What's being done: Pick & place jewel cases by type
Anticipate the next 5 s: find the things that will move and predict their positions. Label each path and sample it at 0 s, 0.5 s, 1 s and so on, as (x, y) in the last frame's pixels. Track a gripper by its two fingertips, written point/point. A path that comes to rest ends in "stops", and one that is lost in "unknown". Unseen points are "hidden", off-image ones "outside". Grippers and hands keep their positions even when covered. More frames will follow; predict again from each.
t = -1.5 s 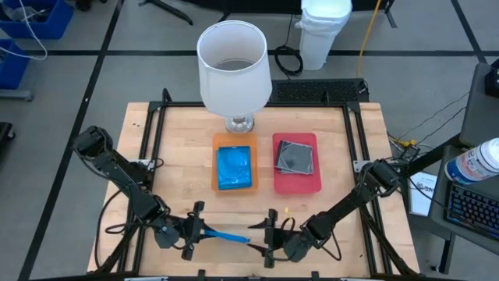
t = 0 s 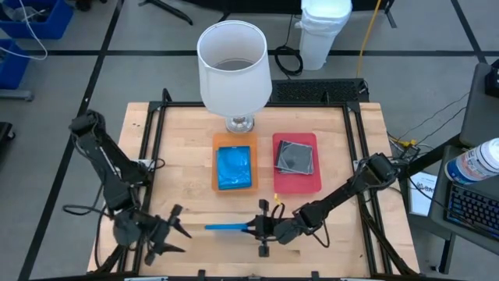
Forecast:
blue jewel case: (227, 227) (234, 208) (236, 189) (237, 170) (239, 156) (238, 162) (238, 166) stops
robot's left gripper: (195, 241)/(188, 254) (200, 244)/(197, 250) (205, 245)/(202, 250) (204, 247)/(201, 252) (203, 248)/(201, 252) (203, 247)/(201, 252) (203, 246)/(200, 251) (203, 246)/(200, 251) (202, 246)/(200, 250) (208, 242)/(206, 247) (221, 186)/(219, 190)
robot's right gripper: (241, 230)/(241, 228) (246, 214)/(246, 212) (247, 170)/(247, 169) (246, 161)/(246, 161) (246, 155)/(247, 155) (240, 160)/(241, 161) (241, 160)/(243, 160) (242, 162)/(247, 161) (243, 157)/(249, 155) (255, 163)/(257, 153) (279, 174)/(279, 173)

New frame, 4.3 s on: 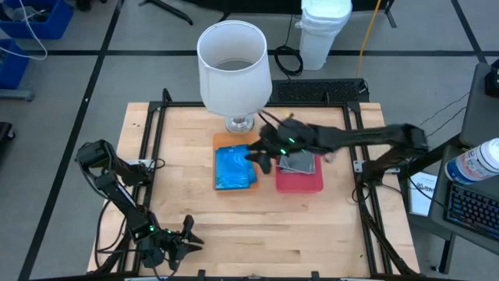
robot's left gripper: (204, 245)/(202, 250) (218, 222)/(216, 226) (227, 159)/(225, 163) (185, 128)/(185, 129) (191, 156)/(191, 156) (190, 161)/(190, 161) (195, 165)/(195, 165) (197, 168)/(197, 168) (199, 166)/(199, 166) stops
robot's right gripper: (242, 155)/(245, 149) (276, 178)/(277, 173) (284, 157)/(284, 157) (314, 146)/(314, 146) (312, 159)/(312, 159) (311, 164)/(311, 164) (314, 163)/(314, 163) (311, 158)/(311, 158) stops

